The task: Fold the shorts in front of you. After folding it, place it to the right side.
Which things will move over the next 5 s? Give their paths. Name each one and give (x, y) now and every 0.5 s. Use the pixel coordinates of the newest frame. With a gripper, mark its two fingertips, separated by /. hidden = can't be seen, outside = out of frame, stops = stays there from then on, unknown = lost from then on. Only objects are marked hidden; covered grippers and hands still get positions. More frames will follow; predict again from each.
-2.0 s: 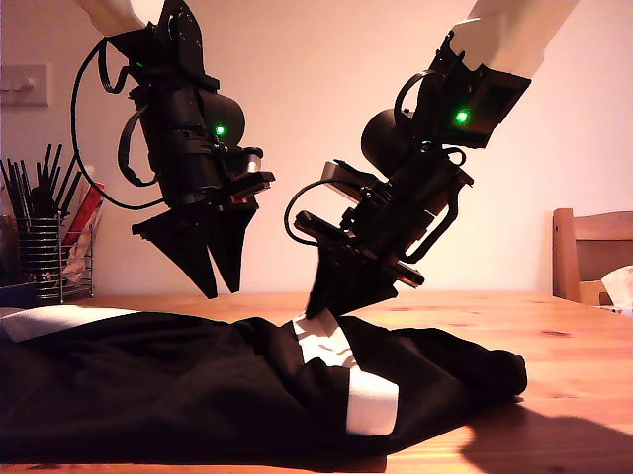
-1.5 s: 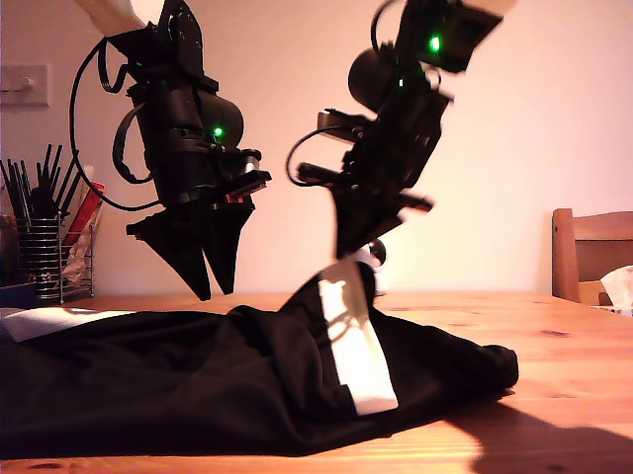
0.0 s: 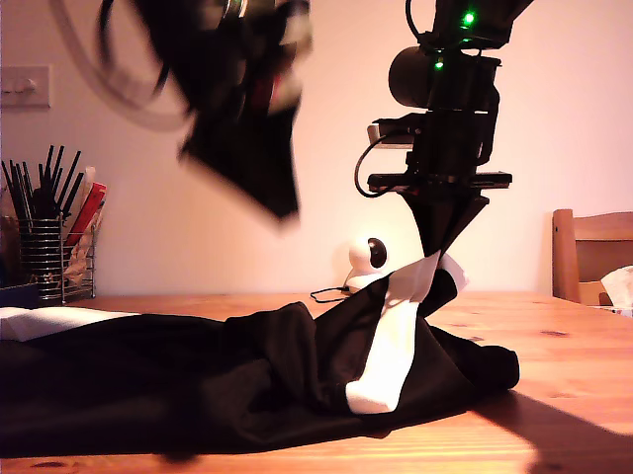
black shorts with white trim: (245, 375) (245, 375) (245, 375) (245, 375) (245, 375) (246, 374) (247, 373) (247, 373) (249, 376) (256, 362) (253, 365)
left gripper: (286, 223)/(295, 215) (291, 285)/(300, 277) (326, 344)/(335, 326) (351, 378)/(357, 351) (357, 405)/(361, 375) (357, 374)/(362, 350) (356, 327)/(361, 313) (355, 318)/(361, 311) (362, 392)/(369, 381) (376, 235)/(384, 226) (301, 232)/(308, 225)
right gripper: (428, 258)/(437, 258) (426, 257)/(435, 257) (421, 257)/(431, 256) (419, 257)/(429, 256) (419, 257)/(429, 256) (426, 258)/(437, 257) (435, 260)/(446, 259) (441, 262)/(452, 261) (445, 266)/(454, 264) (469, 267)/(479, 265) (453, 258)/(463, 258)

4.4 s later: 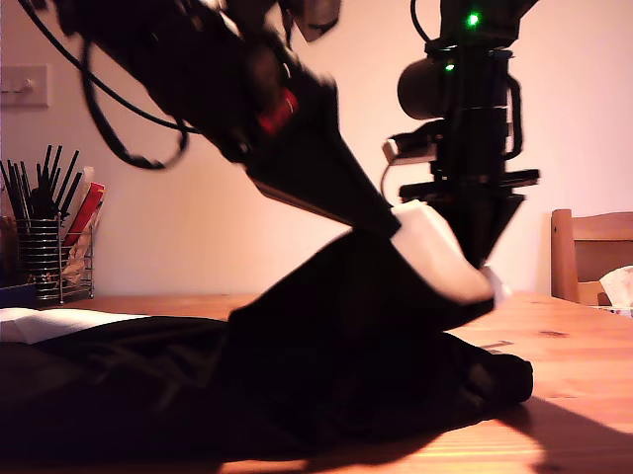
black shorts with white trim: (257, 361) (254, 365) (248, 369) (246, 369) (243, 369) (242, 380) (242, 383) (242, 382) (246, 375) (266, 371) (237, 387)
left gripper: (391, 236)/(400, 226) (316, 233)/(323, 225) (264, 264)/(270, 258) (227, 262)/(233, 256) (210, 249)/(216, 242) (192, 247)/(196, 241) (134, 309)/(141, 304) (72, 373)/(82, 366) (66, 380)/(77, 375) (127, 355)/(135, 350) (172, 344)/(179, 339)
right gripper: (473, 269)/(482, 267) (456, 260)/(466, 259) (417, 247)/(426, 247) (401, 246)/(410, 246) (389, 258)/(399, 259) (375, 277)/(393, 275) (360, 292)/(370, 292) (349, 329)/(357, 329) (361, 349)/(369, 349) (383, 352)/(393, 352) (342, 364)/(354, 364)

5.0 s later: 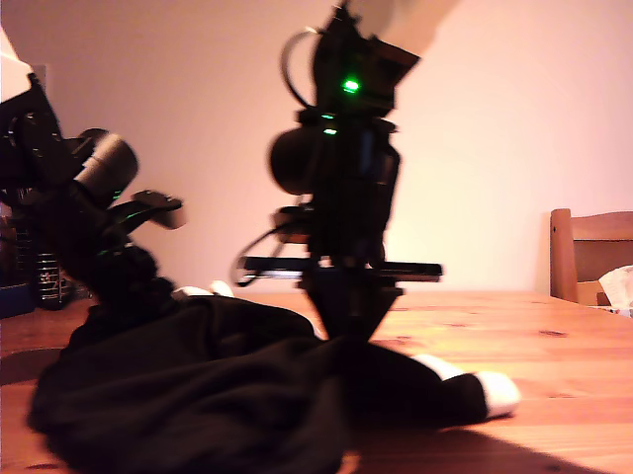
black shorts with white trim: (237, 387) (201, 391) (198, 387) stops
left gripper: (172, 344)/(179, 339) (213, 333)/(220, 328) (205, 293)/(212, 288) (165, 233)/(172, 227) (129, 218)/(136, 211) outside outside outside (75, 444)/(85, 435) (78, 444)/(88, 435) (66, 450)/(76, 441)
right gripper: (342, 364)/(354, 364) (288, 375)/(300, 375) (296, 323)/(306, 324) (330, 231)/(336, 233) (346, 226)/(361, 232) (359, 256)/(392, 268) (372, 284)/(415, 301) (386, 312)/(432, 331) (400, 340)/(450, 361) (398, 377)/(454, 400) (390, 405)/(435, 422)

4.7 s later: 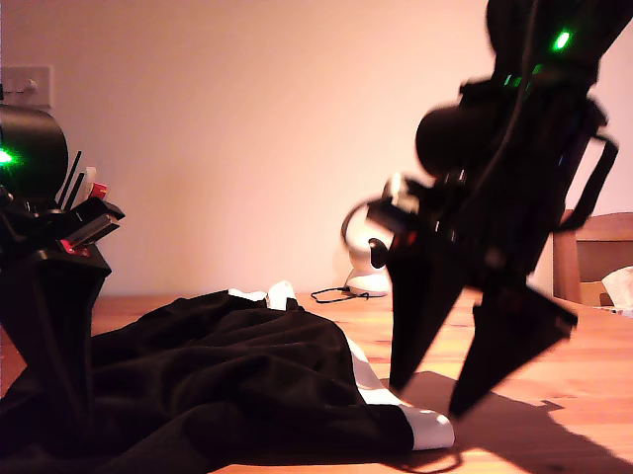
black shorts with white trim: (204, 385) (199, 385) (197, 380) (205, 355) (213, 331) (180, 329) (146, 326) (134, 338) stops
left gripper: (79, 444)/(89, 435) (57, 454)/(68, 445) (40, 462)/(51, 454) outside outside outside (95, 233)/(103, 227) (102, 289)/(109, 282) (98, 294)/(105, 287) (100, 291)/(107, 284) (105, 286)/(112, 279)
right gripper: (396, 392)/(455, 417) (387, 413)/(421, 425) (392, 414)/(407, 415) (453, 334)/(471, 335) (514, 253)/(534, 255) (397, 250)/(412, 252) (279, 247)/(289, 249) (245, 298)/(262, 302) (228, 252)/(256, 266) (208, 222)/(239, 240) (186, 232)/(217, 244)

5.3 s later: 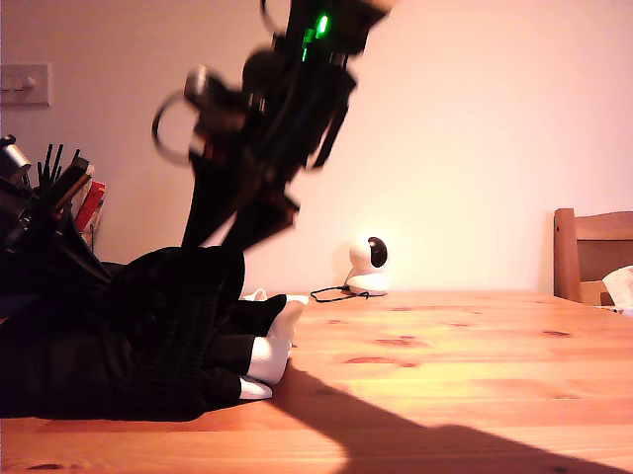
black shorts with white trim: (133, 340) (133, 336) (135, 327) (141, 327) (152, 325) (162, 309) (170, 314) (182, 294) (183, 294) (182, 296) (169, 299)
left gripper: (105, 286)/(112, 279) (110, 267)/(117, 261) (119, 238)/(132, 226) (92, 233)/(125, 216) (73, 234)/(105, 219) (79, 242)/(110, 227) (71, 231)/(102, 223) (77, 306)/(105, 298) (75, 336)/(102, 326) (67, 346)/(79, 338) (66, 382)/(78, 374)
right gripper: (183, 257)/(216, 266) (185, 275)/(200, 280) (188, 267)/(199, 271) (185, 253)/(196, 257) (197, 249)/(207, 253) (222, 235)/(231, 238) (228, 247)/(238, 250) (228, 196)/(237, 199) (226, 196)/(235, 199) (226, 196)/(236, 199) (223, 170)/(234, 174)

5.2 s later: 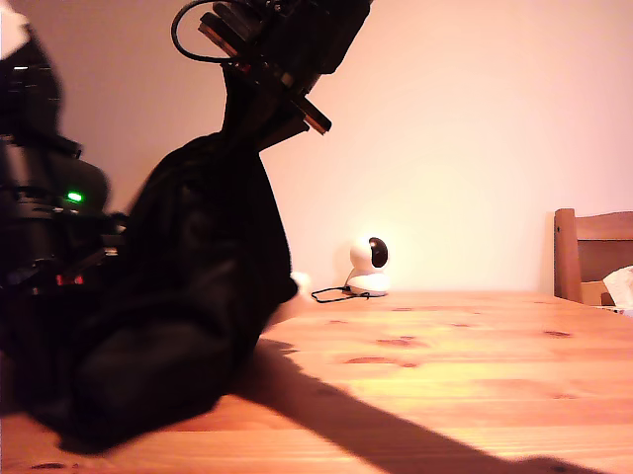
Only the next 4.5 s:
black shorts with white trim: (164, 300) (150, 313) (143, 317) (139, 315) (134, 313) (143, 315) (157, 320) (164, 322) (174, 322) (179, 322)
left gripper: (65, 397)/(77, 389) (60, 391)/(74, 379) (37, 330)/(64, 312) (12, 316)/(41, 301) (24, 339)/(45, 327) (80, 337)/(94, 327) (129, 329)/(139, 321) (97, 312)/(109, 300) (72, 286)/(93, 268) (87, 266)/(103, 254)
right gripper: (222, 160)/(232, 164) (217, 156)/(228, 160) (213, 150)/(224, 154) (204, 146)/(215, 150) (193, 141)/(204, 145) (197, 142)/(208, 146) (212, 149)/(223, 153) (226, 152)/(237, 156) (239, 154)/(250, 158) (248, 153)/(259, 157)

